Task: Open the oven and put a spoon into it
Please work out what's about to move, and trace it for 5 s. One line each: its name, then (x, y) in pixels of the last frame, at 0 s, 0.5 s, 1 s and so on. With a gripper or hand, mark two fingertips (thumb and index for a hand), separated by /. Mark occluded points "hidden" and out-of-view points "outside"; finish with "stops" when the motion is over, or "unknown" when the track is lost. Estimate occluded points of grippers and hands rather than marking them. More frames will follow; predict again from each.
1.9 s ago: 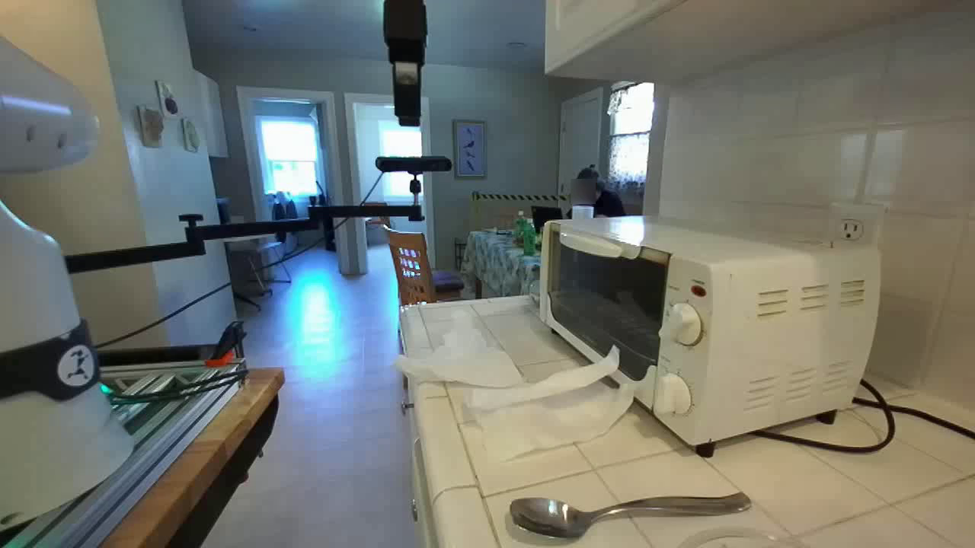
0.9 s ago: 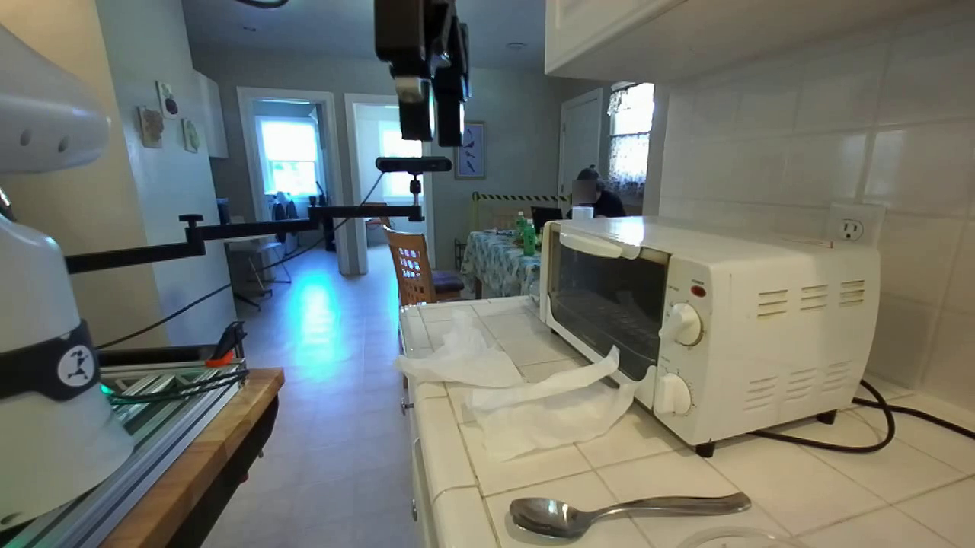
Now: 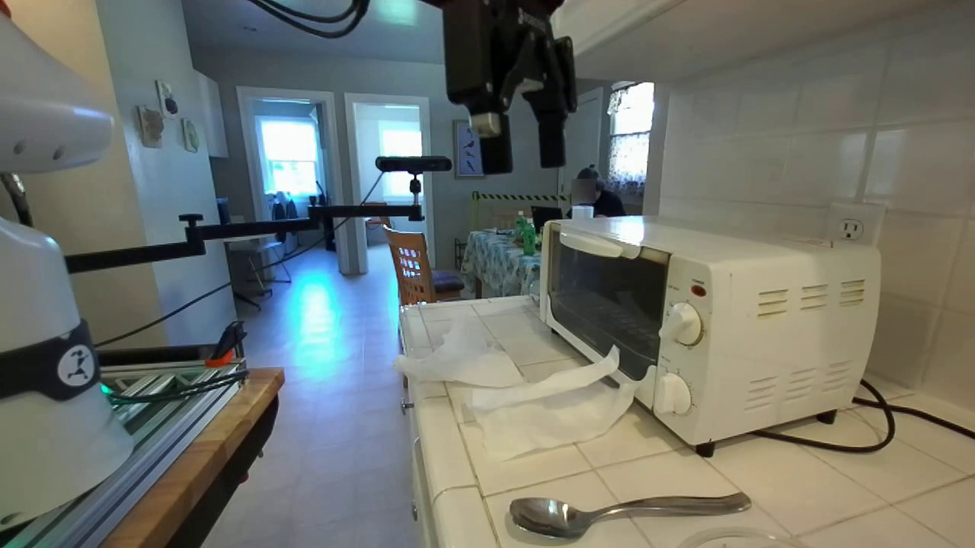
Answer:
gripper: (501, 172)/(551, 168) (545, 213)/(593, 202) (559, 217)/(614, 207) (562, 220)/(621, 210) (556, 239)/(616, 229) (548, 244)/(610, 236) (558, 252)/(617, 241) (561, 259)/(618, 247) (567, 265)/(610, 256) (571, 270)/(584, 268) (548, 284)/(551, 284)

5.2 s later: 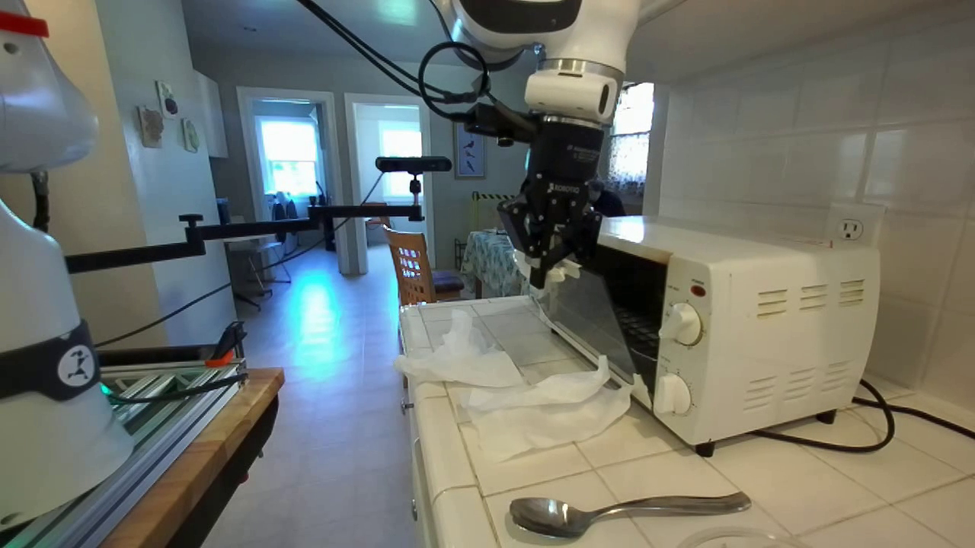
glass toaster oven door: (580, 311) (572, 320) (565, 330) (562, 335) (559, 340) stops
gripper: (539, 288)/(539, 288) (511, 298)/(511, 298) (490, 305)/(490, 305) (474, 301)/(474, 301) (449, 298)/(449, 298) (427, 299)/(427, 299) (443, 287)/(443, 287) (455, 285)/(455, 286) (513, 273)/(514, 273) (523, 299)/(523, 299) (515, 305)/(515, 305)

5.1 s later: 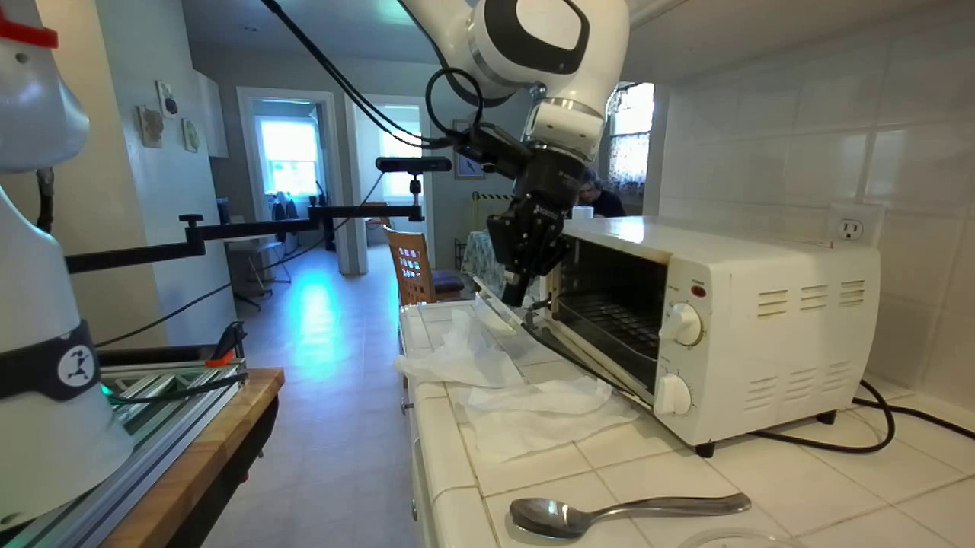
glass toaster oven door: (558, 342) (547, 362) (541, 373) stops
gripper: (513, 305)/(513, 305) (483, 318)/(483, 318) (480, 317)/(480, 317) (469, 257)/(484, 262) (400, 195)/(453, 219) (370, 213)/(446, 232) (409, 202)/(468, 222) (464, 218)/(497, 233) (481, 228)/(514, 234) (557, 194)/(558, 194) (573, 272)/(570, 239)

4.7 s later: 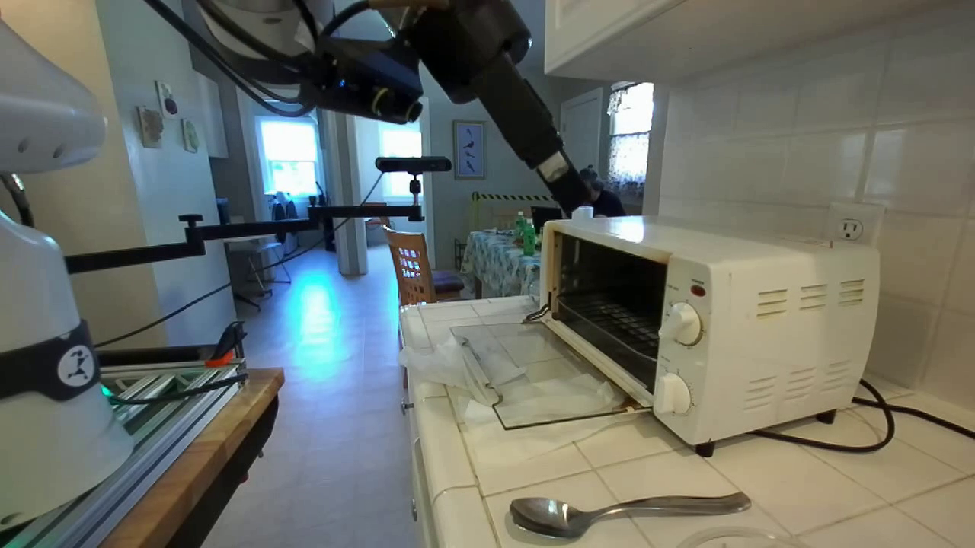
gripper: (582, 204)/(576, 195) (557, 286)/(559, 249) (486, 324)/(504, 280) (446, 362)/(473, 313) (466, 376)/(488, 329) (551, 323)/(548, 286) (553, 379)/(554, 317) (569, 424)/(563, 348) (610, 444)/(586, 363) (635, 450)/(599, 377) (619, 480)/(585, 406)

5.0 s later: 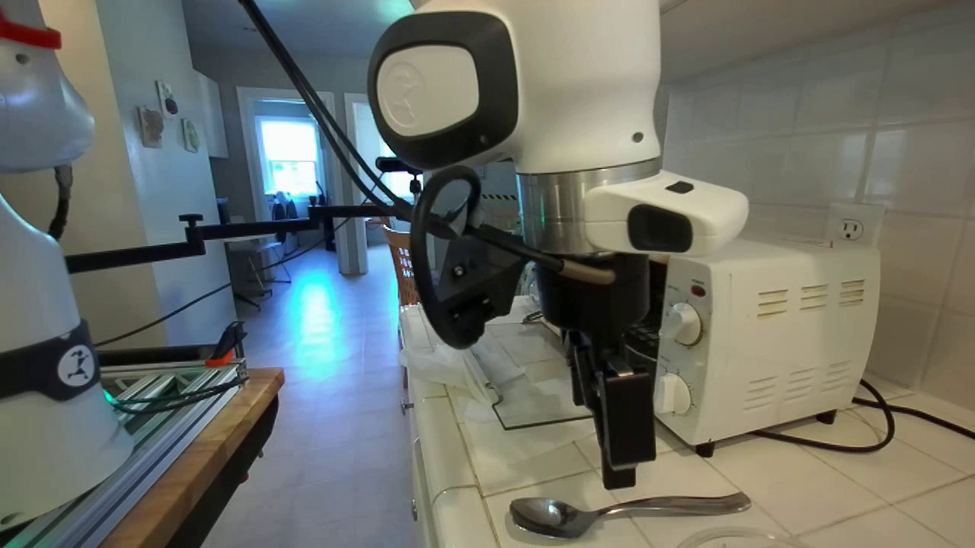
gripper: (619, 480)/(585, 406) (616, 505)/(575, 428) (622, 528)/(576, 446) (631, 541)/(583, 456) (638, 536)/(589, 454) outside/(585, 469) outside/(585, 467) outside/(580, 464) outside/(581, 490) outside/(602, 530) (606, 525)/(603, 516)

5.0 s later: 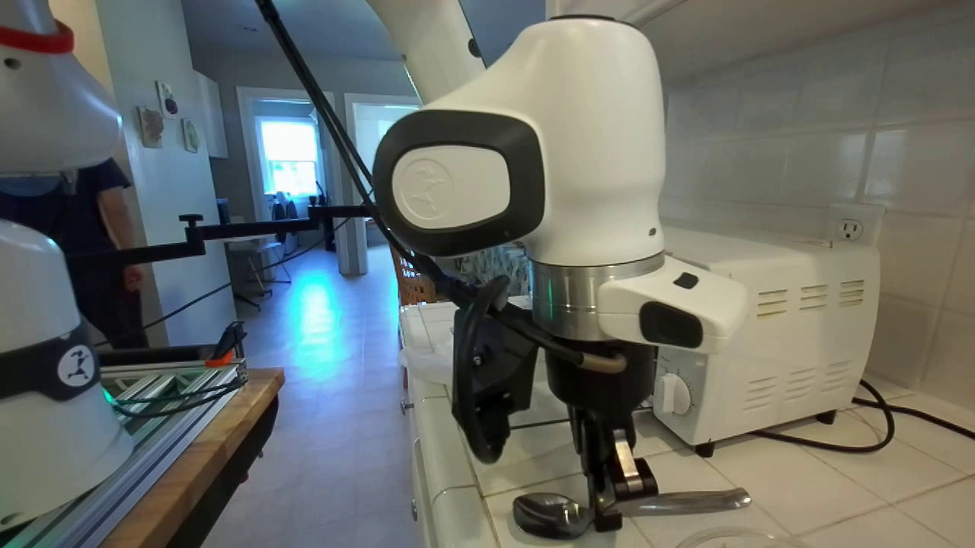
metal spoon: (617, 508) (577, 443) (550, 420) (524, 395) (502, 368) (514, 346) (550, 339) (576, 347) (595, 352) (612, 346) (628, 343)
person's left hand: outside (30, 199)/(27, 205) (53, 199)/(51, 206) (59, 198)/(59, 206) (63, 198)/(65, 207) (62, 199)/(64, 207) (33, 199)/(32, 207) outside outside outside outside
gripper: (606, 525)/(603, 516) (575, 453)/(571, 447) (549, 444)/(546, 438) (514, 402)/(510, 398) (501, 379)/(498, 376) (513, 353)/(509, 350) (549, 346)/(544, 344) (577, 355)/(572, 353) (600, 354)/(595, 353) (615, 342)/(610, 341) (630, 348)/(624, 346)

